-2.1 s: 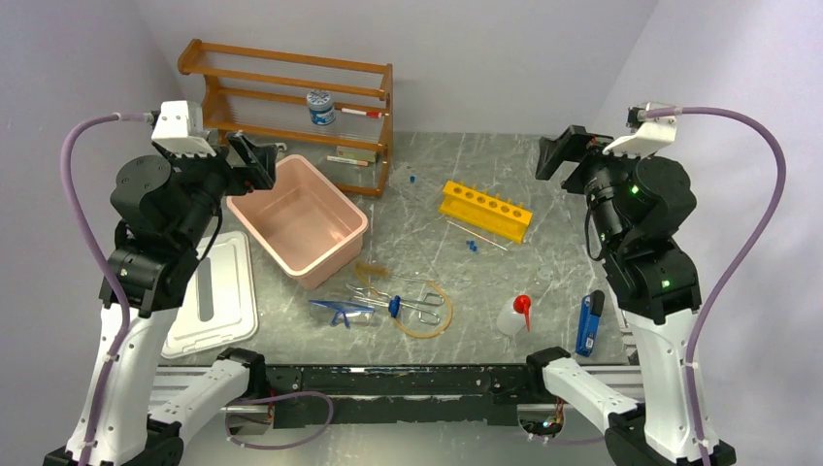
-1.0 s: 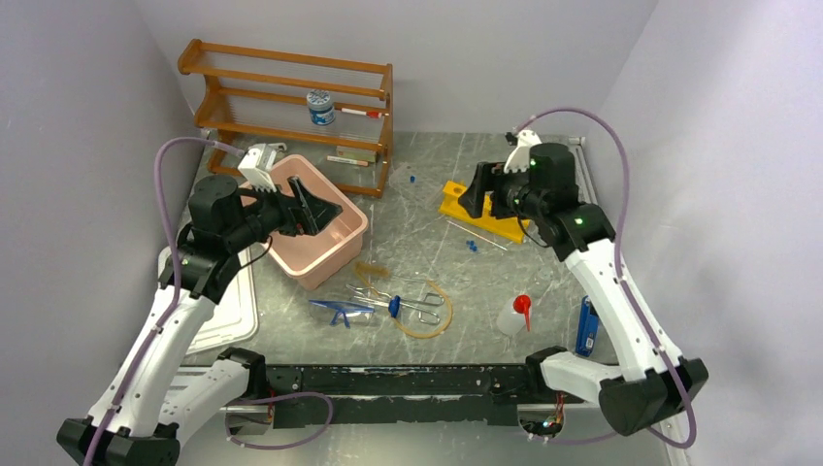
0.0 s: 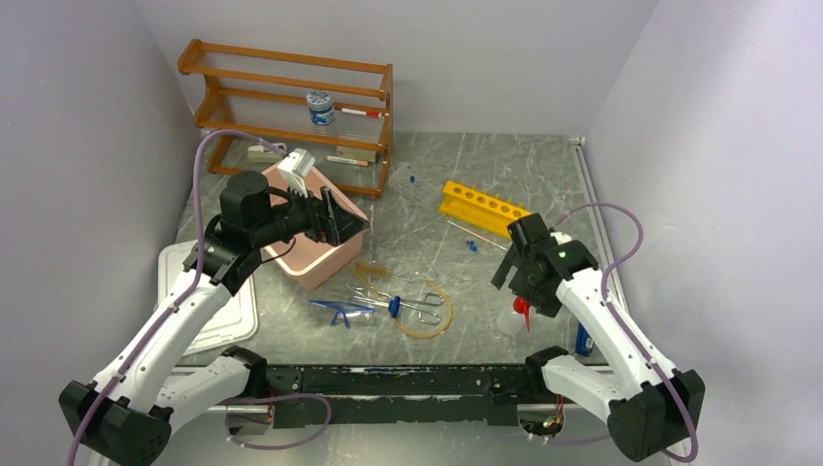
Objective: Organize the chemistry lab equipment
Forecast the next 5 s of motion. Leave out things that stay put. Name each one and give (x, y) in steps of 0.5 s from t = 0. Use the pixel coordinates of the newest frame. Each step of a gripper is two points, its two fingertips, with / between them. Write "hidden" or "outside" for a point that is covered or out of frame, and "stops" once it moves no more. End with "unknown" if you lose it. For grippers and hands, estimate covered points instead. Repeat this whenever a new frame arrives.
wash bottle with red nozzle: (513, 315) (499, 305) (473, 286) (471, 281) (471, 281) (471, 281) (469, 278) (439, 202) hidden hidden hidden
robot's left gripper: (345, 212)/(368, 222) (343, 206)/(368, 218) (351, 212)/(376, 226) (376, 221)/(399, 240) (454, 256)/(457, 290) (480, 261)/(471, 292) (477, 272)/(470, 292) (454, 211)/(460, 233) (308, 143)/(333, 146) (278, 197)/(301, 194) (284, 202)/(305, 197)
robot's right gripper: (502, 288)/(538, 309) (495, 297)/(517, 309) (459, 275)/(486, 282) (471, 220)/(505, 234) (505, 222)/(535, 242) (506, 222)/(535, 242) (507, 220)/(536, 240) (505, 218)/(533, 238) (503, 216)/(530, 236) stops

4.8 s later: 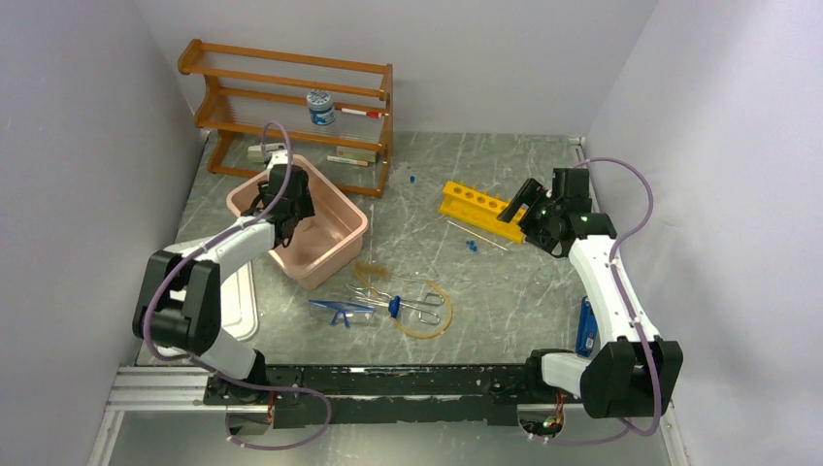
small clear glass flask: (539, 284) (539, 284) (539, 284) (539, 284) (539, 284) (530, 283) (493, 278) (471, 273) (471, 273) hidden hidden
robot's left gripper: (281, 208)/(303, 203) (281, 198)/(305, 192) (259, 158)/(294, 148) (283, 147)/(320, 152) (339, 170)/(363, 193) (354, 182)/(374, 207) (377, 206)/(395, 228) (374, 207)/(399, 226) (428, 253)/(453, 273) (467, 267)/(491, 286) (464, 272)/(478, 282)
robot's right gripper: (500, 217)/(526, 237) (499, 219)/(525, 238) (515, 212)/(544, 231) (535, 238)/(569, 260) (525, 265)/(555, 283) (525, 275)/(540, 284) (477, 279)/(495, 285) (452, 251)/(485, 260) (514, 229)/(538, 250) (525, 256)/(543, 281) (524, 255)/(543, 279)

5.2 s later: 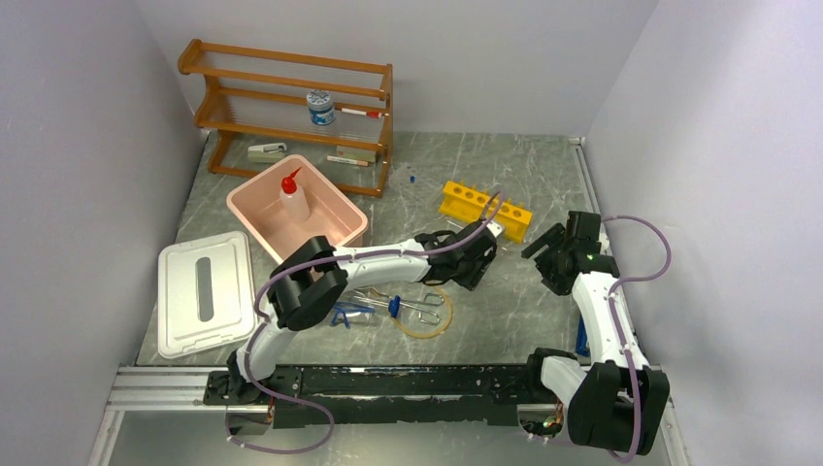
robot's left gripper: (463, 270)/(477, 281) (410, 187)/(429, 192) (302, 213)/(321, 210) (304, 230)/(321, 226) (308, 226)/(329, 220) (296, 207)/(324, 197) (286, 191)/(315, 186) (276, 219)/(305, 214) (284, 208)/(311, 202) stops
robot's right gripper: (525, 256)/(543, 279) (521, 257)/(539, 279) (518, 258)/(537, 279) (518, 245)/(537, 266) (518, 242)/(537, 262) (516, 231)/(537, 251) (429, 245)/(448, 246) (378, 298)/(391, 289) (378, 289)/(403, 284) (386, 294)/(403, 297) (401, 295)/(405, 297)

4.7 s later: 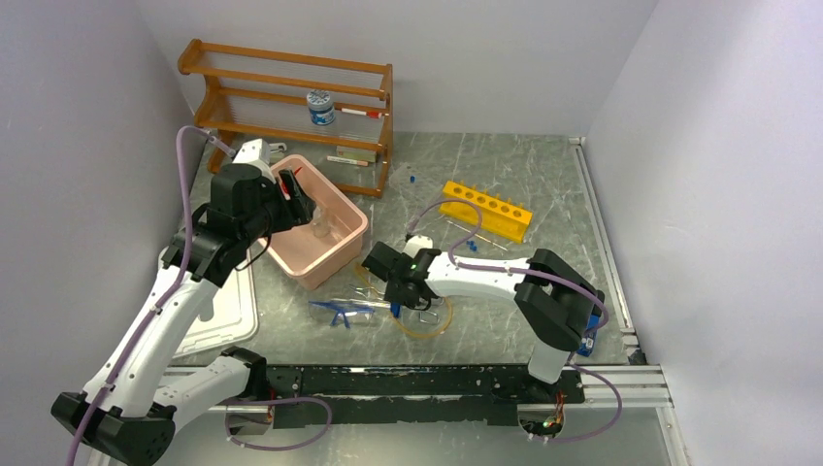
graduated cylinder with blue base: (368, 304) (383, 295) (413, 257) (397, 252) (387, 251) (386, 251) (378, 247) (332, 232) (295, 230) (291, 238) (289, 242)
robot's left gripper: (287, 208)/(314, 203) (291, 210)/(318, 205) (338, 220)/(363, 223) (374, 245)/(391, 249) (391, 255)/(399, 256) (393, 251)/(398, 252) (392, 252)/(394, 253) (322, 204)/(327, 203) (278, 215)/(283, 213) (284, 230)/(289, 227) (284, 243)/(288, 240)
robot's right gripper: (393, 297)/(401, 299) (415, 284)/(418, 285) (442, 240)/(444, 241) (419, 231)/(420, 231) (402, 223)/(403, 222) (399, 225)/(400, 224) (390, 226)/(403, 219) (417, 179)/(447, 176) (418, 196)/(448, 194) (415, 211)/(444, 209) (409, 218)/(436, 217)

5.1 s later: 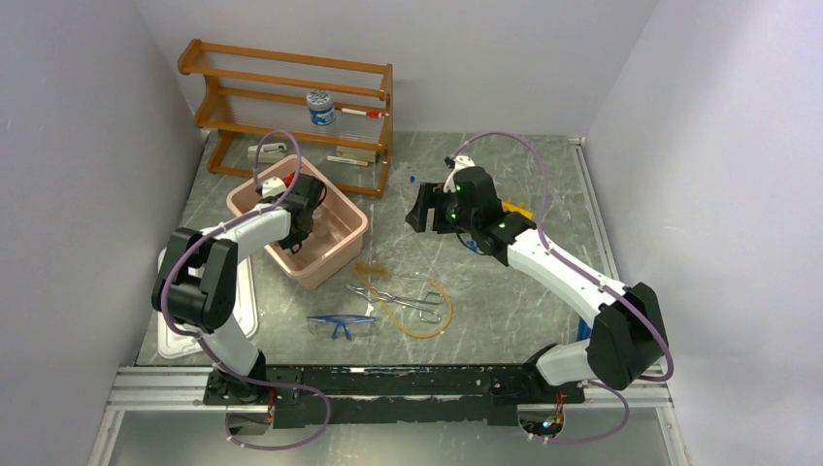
metal crucible tongs: (400, 303) (400, 303) (400, 303) hidden hidden hidden (435, 268) (440, 264) (447, 270) (443, 268) (441, 265)
robot's left gripper: (284, 242)/(289, 238) (272, 233)/(290, 222) (249, 183)/(276, 169) (261, 174)/(289, 164) (264, 172)/(292, 162) (268, 171)/(295, 162) (316, 179)/(342, 176) (406, 227)/(425, 233) (432, 259)/(450, 263) (447, 267)/(457, 268) (452, 264)/(454, 264)
robot's right gripper: (408, 217)/(434, 216) (411, 231)/(435, 228) (382, 284)/(396, 273) (349, 296)/(357, 285) (347, 289)/(350, 285) (351, 274)/(353, 271) (397, 223)/(399, 222) (425, 209)/(426, 210) (444, 216)/(445, 217) (452, 214)/(453, 215) (444, 202)/(460, 216)

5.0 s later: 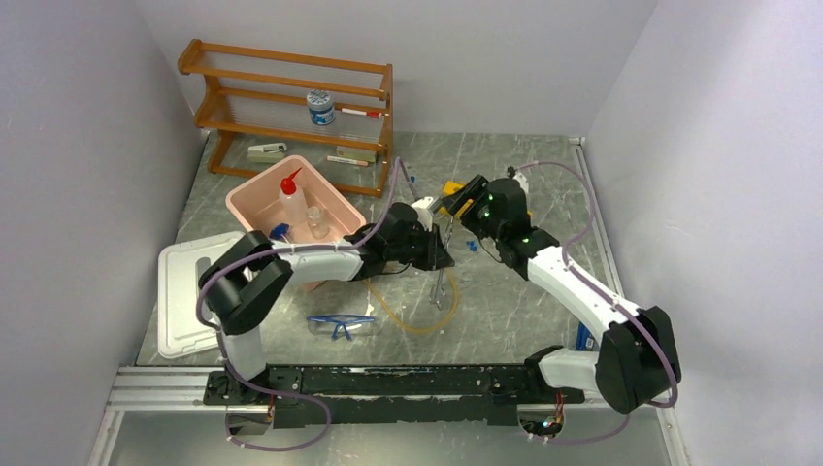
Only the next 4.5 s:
metal crucible tongs: (441, 265) (400, 223) (317, 215) (296, 237) (289, 243) stops
robot's left gripper: (452, 262)/(454, 263) (415, 198)/(418, 199) (296, 180)/(299, 179) (284, 228)/(287, 226) (284, 246)/(286, 245) (282, 251)/(290, 245) (275, 229)/(291, 217) (287, 171)/(315, 163) (297, 151)/(325, 150) (303, 151)/(329, 152)
robot's right gripper: (444, 199)/(461, 214) (474, 158)/(493, 171) (468, 172)/(485, 185) (458, 175)/(474, 186) (456, 177)/(473, 187) (455, 196)/(474, 204) (419, 236)/(437, 233) (398, 262)/(410, 250) (401, 270)/(408, 258) (407, 268)/(407, 268)

